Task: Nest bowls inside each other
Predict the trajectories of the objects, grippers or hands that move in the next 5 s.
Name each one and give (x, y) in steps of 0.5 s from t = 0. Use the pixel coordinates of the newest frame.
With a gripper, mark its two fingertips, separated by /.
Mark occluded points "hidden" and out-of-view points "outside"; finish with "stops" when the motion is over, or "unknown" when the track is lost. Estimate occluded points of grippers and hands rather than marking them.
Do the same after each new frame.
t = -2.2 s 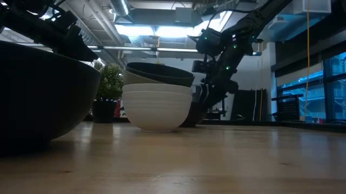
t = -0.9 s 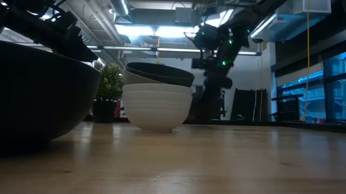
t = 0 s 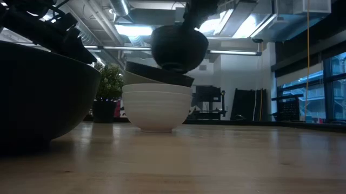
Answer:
dark bowl: (180, 48) (159, 49) (158, 64) (158, 66) stops
robot's left gripper: (93, 63)/(97, 61) (91, 67)/(95, 66) (88, 71)/(92, 70) (88, 71)/(92, 70) (89, 70)/(93, 69) (89, 71)/(92, 70) (92, 66)/(96, 64) (92, 66)/(97, 63) (97, 60)/(102, 52) (100, 51)/(102, 42) (88, 54)/(91, 45)
robot's right gripper: (183, 33)/(183, 33) (162, 30)/(162, 30) (163, 47)/(162, 49) (166, 42)/(163, 50) outside/(191, 8) (233, 17)/(230, 26) (251, 29)/(244, 39) (248, 35)/(242, 43) (240, 36)/(239, 42) (239, 34)/(238, 40) (236, 36)/(237, 42)

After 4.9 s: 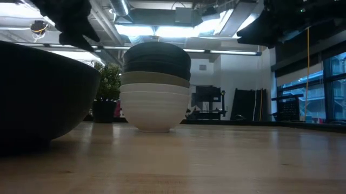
dark bowl: (157, 67) (157, 67) (157, 67) (157, 67) (157, 67) (157, 67) (157, 67) (157, 67) (157, 67) (154, 76) (151, 80)
dark bowl: hidden hidden hidden hidden hidden hidden hidden hidden (147, 29) (148, 37) (150, 67)
robot's left gripper: (95, 51)/(99, 42) (65, 68)/(66, 64) (69, 81)/(69, 78) (50, 99)/(49, 97) (48, 101)/(48, 100) (48, 100)/(48, 100) (55, 87)/(55, 87) (102, 39)/(102, 39) (138, 42)/(138, 42) (146, 62)/(146, 62) (148, 68)/(148, 67)

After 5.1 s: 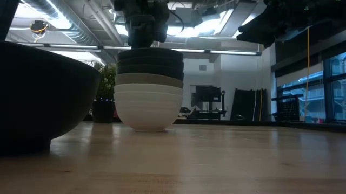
dark bowl: (27, 97) (27, 97) (27, 97) (27, 97) (27, 97) (27, 97) (27, 97) (27, 97) (24, 94) (23, 78) (45, 42)
robot's left gripper: (148, 68)/(148, 67) (148, 70)/(148, 65) (144, 29)/(143, 23) (115, 14)/outside (82, 43)/(63, 23) (50, 70)/(27, 50) (57, 89)/(36, 74) (67, 89)/(50, 77) (54, 97)/(43, 90) (37, 99)/(36, 98) (66, 66)/(66, 66)
robot's right gripper: (238, 31)/(236, 39) (238, 31)/(236, 39) (239, 34)/(237, 40) (240, 31)/(236, 39) (241, 28)/(237, 38) (241, 25)/(237, 36) (242, 22)/(237, 34) stops

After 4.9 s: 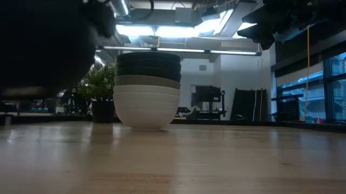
dark bowl: (148, 81) (148, 81) (148, 81) (146, 80) (141, 80) (144, 81) stops
dark bowl: (148, 74) (148, 74) (148, 74) (145, 71) (140, 70) (144, 74) stops
dark bowl: (31, 45) (131, 18) (143, 51) (144, 57) (139, 57) (143, 67) stops
dark bowl: (148, 88) (148, 88) (148, 88) (146, 87) (141, 87) (143, 88) stops
tan bowl: (147, 96) (147, 96) (147, 96) (145, 96) (140, 95) (143, 97) stops
white bowl: (146, 105) (146, 105) (146, 105) (145, 105) (139, 104) (142, 105) stops
white bowl: (146, 112) (146, 112) (146, 112) (145, 112) (139, 111) (142, 111) stops
robot's left gripper: (58, 76)/(58, 76) (130, 32)/(130, 32) (135, 55)/(135, 55) (136, 67)/(137, 67) (136, 69)/(137, 65) (153, 47)/(155, 42) (143, 19)/(145, 14) outside (109, 8)/(107, 1) (100, 20)/(100, 15) (101, 44)/(103, 40)
robot's right gripper: (242, 22)/(237, 34) (242, 22)/(237, 34) (242, 23)/(238, 34) (242, 23)/(238, 34) (242, 23)/(238, 34) (242, 23)/(238, 34) (245, 20)/(240, 32) (266, 3)/(259, 15) (268, 11)/(261, 21) (254, 26)/(252, 32) (250, 41)/(250, 46)

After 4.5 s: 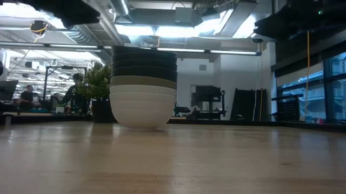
robot's left gripper: (100, 20)/(100, 15) (101, 44)/(103, 40) stops
robot's right gripper: (254, 26)/(252, 32) (250, 41)/(250, 46) stops

